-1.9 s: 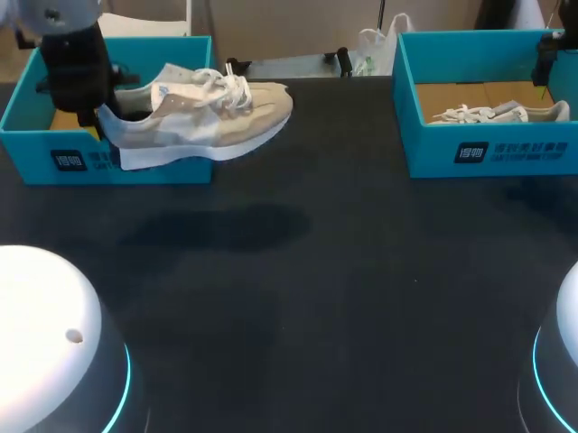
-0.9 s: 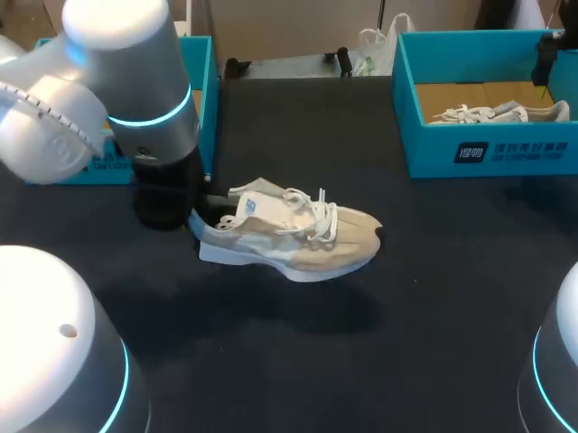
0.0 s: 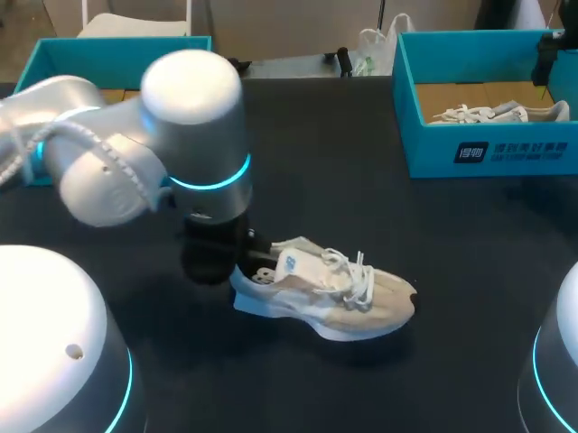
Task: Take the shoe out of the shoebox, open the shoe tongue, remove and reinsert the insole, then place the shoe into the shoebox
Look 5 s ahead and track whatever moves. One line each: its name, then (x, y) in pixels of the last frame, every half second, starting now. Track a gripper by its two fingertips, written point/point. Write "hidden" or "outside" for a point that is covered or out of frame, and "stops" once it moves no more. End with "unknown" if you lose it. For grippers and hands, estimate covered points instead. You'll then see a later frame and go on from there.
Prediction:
beige and white sneaker: (322, 290) (340, 305) stops
black insole with white logo: (322, 297) (340, 309) stops
robot's left gripper: (234, 275)/(225, 273) (253, 289)/(244, 287) (267, 293)/(249, 290) (286, 266)/(235, 267) (252, 241)/(200, 262) (227, 230)/(183, 263) (198, 232)/(167, 275) (194, 245)/(166, 286) (185, 265)/(170, 308) (183, 269)/(171, 311) (210, 267)/(199, 307)

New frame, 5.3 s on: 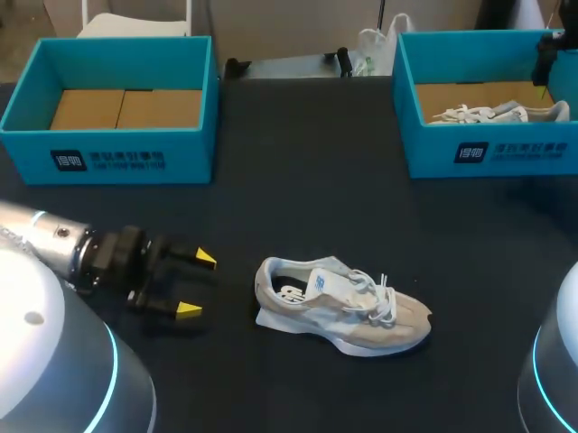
beige and white sneaker: (341, 308) (341, 308) (341, 308) (341, 308) (341, 308) (341, 308) (341, 308) (341, 307) (336, 302) (321, 292) (317, 291)
black insole with white logo: (341, 312) (341, 312) (341, 312) (341, 312) (341, 312) (341, 312) (341, 312) (341, 311) (336, 306) (323, 296) (320, 294)
robot's left gripper: (213, 269)/(200, 309) (240, 265)/(226, 303) (261, 265)/(246, 303) (271, 270)/(256, 308) (278, 275)/(264, 312) (287, 275)/(272, 312) (295, 281)/(279, 318) (303, 283)/(287, 320) (297, 280)/(286, 315) (278, 276)/(272, 312) (273, 278)/(269, 314)

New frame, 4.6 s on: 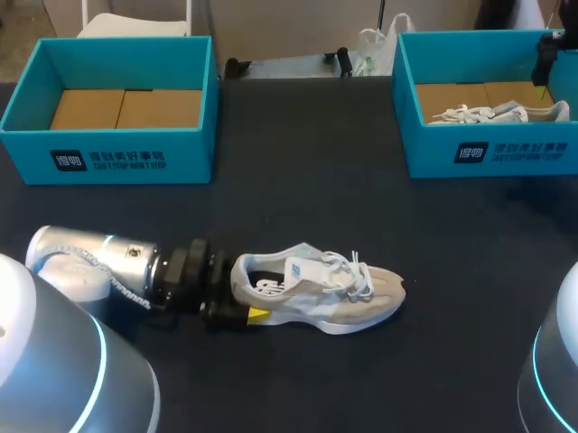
robot's right gripper: (542, 99)/outside (542, 99)/outside (523, 98)/(575, 95) (497, 112)/(551, 110) (442, 144)/(497, 140) (428, 157)/(483, 152) (364, 194)/(420, 193) (356, 196)/(411, 195) (318, 236)/(373, 233) (304, 246)/(359, 242) (284, 260)/(337, 253)

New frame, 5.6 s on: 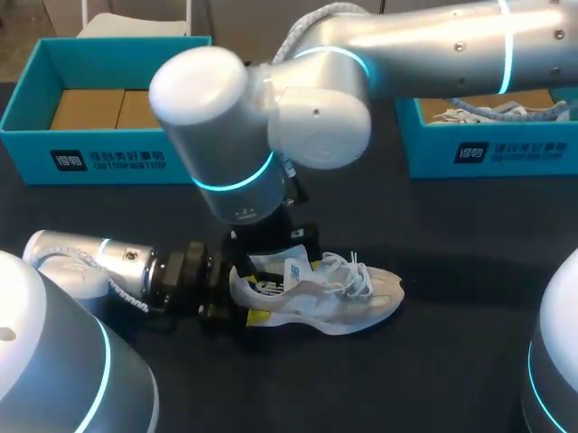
robot's right gripper: (260, 279)/(311, 268) (269, 285)/(317, 269) (282, 285)/(329, 270) (293, 288)/(339, 273) (317, 278)/(338, 272) (345, 270)/(346, 270) (358, 265)/(360, 265) (367, 272)/(369, 272) (380, 278)/(382, 279) (382, 277)/(405, 283) (395, 258)/(447, 267)

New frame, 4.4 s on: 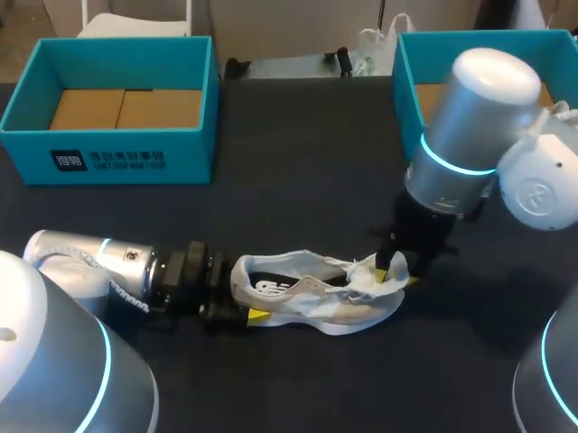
robot's right gripper: (383, 281)/(398, 284) (391, 263)/(442, 273) (393, 227)/(449, 230) (363, 221)/(396, 212) (357, 229)/(357, 229) (312, 248)/(312, 248) (294, 256)/(294, 256) (278, 266)/(278, 266) (272, 272)/(272, 272) (277, 270)/(277, 270) (281, 277)/(281, 277)

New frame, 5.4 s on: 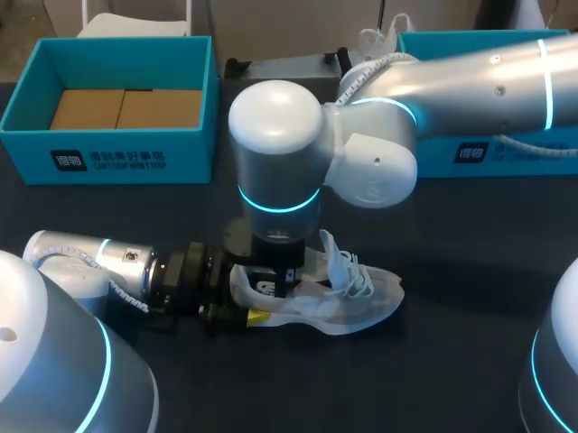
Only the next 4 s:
black insole with white logo: (319, 295) (319, 295) (319, 295) (319, 296) (319, 297) (319, 297) (319, 294) (317, 289) (305, 286)
robot's right gripper: (286, 287)/(286, 287) (305, 285)/(305, 285) (313, 287)/(316, 275) (305, 295)/(307, 282) (305, 305)/(306, 292) (306, 308)/(306, 306) (307, 295)/(307, 294) (316, 279)/(316, 278) (304, 279)/(304, 278)

